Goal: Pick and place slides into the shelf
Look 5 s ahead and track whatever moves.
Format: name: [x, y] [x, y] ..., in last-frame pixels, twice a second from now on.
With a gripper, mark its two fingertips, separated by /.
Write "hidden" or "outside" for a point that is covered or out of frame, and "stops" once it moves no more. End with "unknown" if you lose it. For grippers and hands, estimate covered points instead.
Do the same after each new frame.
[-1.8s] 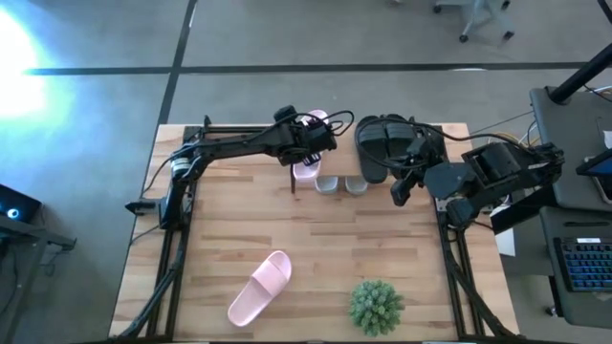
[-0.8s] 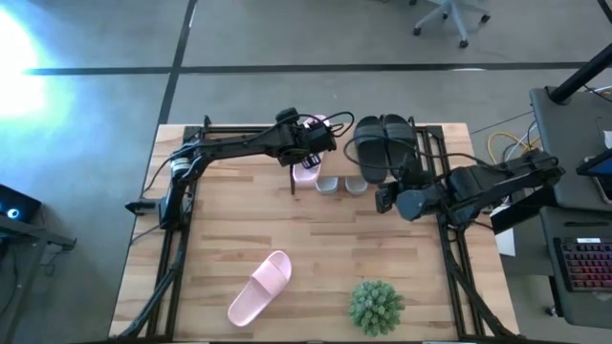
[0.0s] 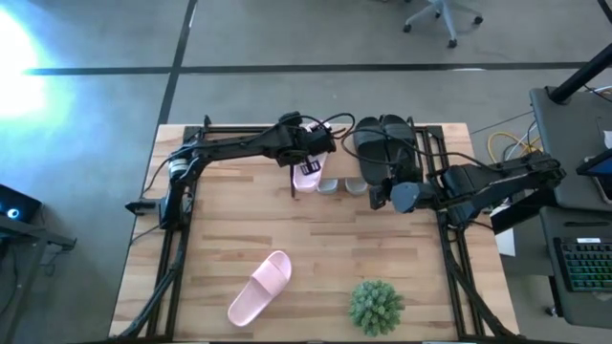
robot's left gripper: [305, 138]/[305, 138] [304, 133]/[304, 134] [299, 133]/[299, 133] [301, 134]/[304, 139] [300, 136]/[305, 144] [297, 129]/[302, 137] [297, 129]/[302, 137] [299, 135]/[304, 143] [301, 141]/[306, 149] [300, 145]/[305, 153] [287, 156]/[293, 165]

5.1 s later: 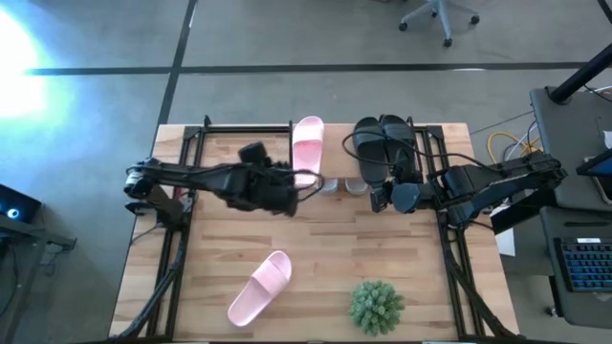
robot's left gripper: [278, 163]/[283, 172] [254, 193]/[257, 203] [234, 202]/[236, 209] [233, 209]/[236, 215] [242, 213]/[244, 219] [241, 214]/[244, 220] [242, 214]/[244, 220] [242, 214]/[244, 221] [242, 214]/[244, 221] [241, 217]/[243, 224] [242, 236]/[243, 243]
robot's right gripper: [373, 187]/[373, 187] [372, 193]/[372, 193] [369, 203]/[369, 203] [342, 214]/[342, 214] [315, 205]/[315, 205] [304, 196]/[304, 196] [305, 186]/[305, 186] [305, 192]/[305, 192] [307, 185]/[307, 185] [301, 207]/[301, 207] [303, 236]/[303, 236]

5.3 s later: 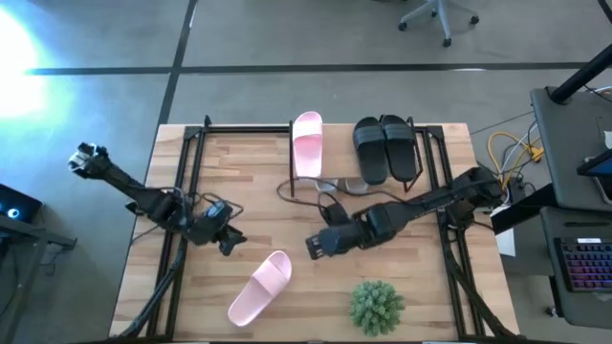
pink slide sandal: [260, 289] [260, 289] [260, 289] [268, 278] [274, 259] [298, 233] [306, 243] [307, 243] [308, 242] [311, 241] [318, 240]
robot's left gripper: [243, 235]/[247, 240] [244, 265]/[252, 267] [261, 293]/[270, 294] [271, 270]/[280, 270] [282, 250]/[283, 250] [306, 226]/[307, 226] [316, 235]/[322, 236] [310, 233]/[317, 239] [274, 213]/[281, 220] [276, 211]/[281, 216] [287, 242]/[291, 246]
robot's right gripper: [317, 240]/[317, 239] [349, 252]/[356, 248] [367, 243]/[377, 237] [366, 244]/[376, 237] [366, 241]/[376, 235] [368, 241]/[378, 235] [367, 241]/[377, 235] [361, 249]/[371, 243] [349, 256]/[359, 250] [337, 257]/[345, 252] [338, 251]/[344, 247]

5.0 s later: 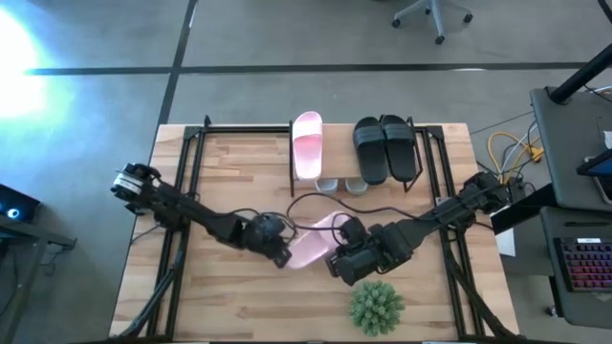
robot's left gripper: [285, 239]/[289, 244] [288, 255]/[290, 261] [284, 246]/[286, 253] [295, 254]/[297, 260] [306, 254]/[307, 260] [293, 243]/[295, 249] [274, 240]/[276, 244] [259, 234]/[259, 238] stops
robot's right gripper: [337, 251]/[344, 247] [344, 252]/[350, 245] [335, 261]/[338, 253] [329, 257]/[334, 250] [328, 246]/[333, 239] [328, 241]/[335, 231] [329, 245]/[334, 233] [327, 247]/[331, 234] [324, 236]/[330, 223] [326, 233]/[332, 220] [329, 222]/[334, 211]

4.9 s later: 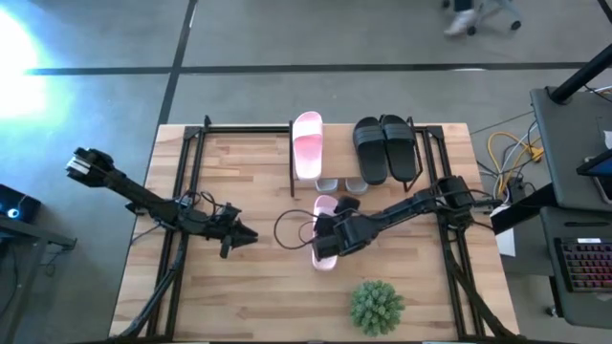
pink slide sandal: [325, 233] [327, 244] [328, 255] [323, 240] [330, 164] [338, 143] [340, 144] [339, 148] stops
robot's left gripper: [257, 236]/[257, 240] [257, 236]/[257, 240] [257, 236]/[257, 240] [258, 236]/[257, 240] [261, 233]/[261, 237] [261, 227]/[261, 231] stops
robot's right gripper: [328, 223]/[333, 212] [334, 217]/[335, 214] [329, 227]/[329, 227] [331, 216]/[331, 216] [340, 148]/[340, 148] [342, 123]/[342, 123] [346, 121]/[346, 121] [341, 127]/[341, 127] [341, 135]/[341, 135] [343, 133]/[343, 132] [344, 138]/[347, 133]

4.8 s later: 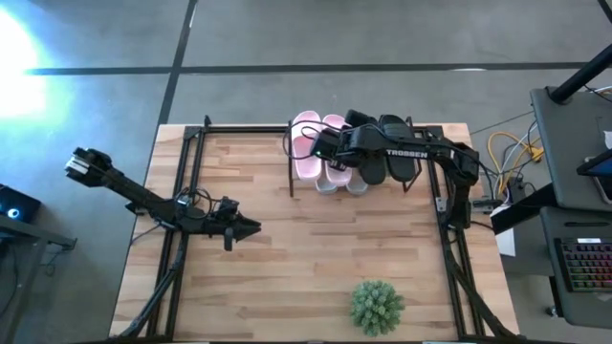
robot's left gripper: [261, 225]/[261, 229] [261, 225]/[261, 229] [261, 225]/[261, 228] [259, 221]/[257, 224] [250, 193]/[247, 197] [242, 189]/[241, 195] [222, 183]/[222, 189] [232, 189]/[232, 195] [235, 196]/[235, 201] [240, 205]/[241, 210] [242, 206]/[242, 211]
robot's right gripper: [343, 136]/[344, 133] [344, 138]/[348, 131] [345, 169]/[349, 164] [331, 223]/[333, 216] [346, 203]/[345, 199] [378, 187]/[377, 183] [390, 197]/[388, 192] [395, 201]/[394, 196] [393, 207]/[392, 203] stops

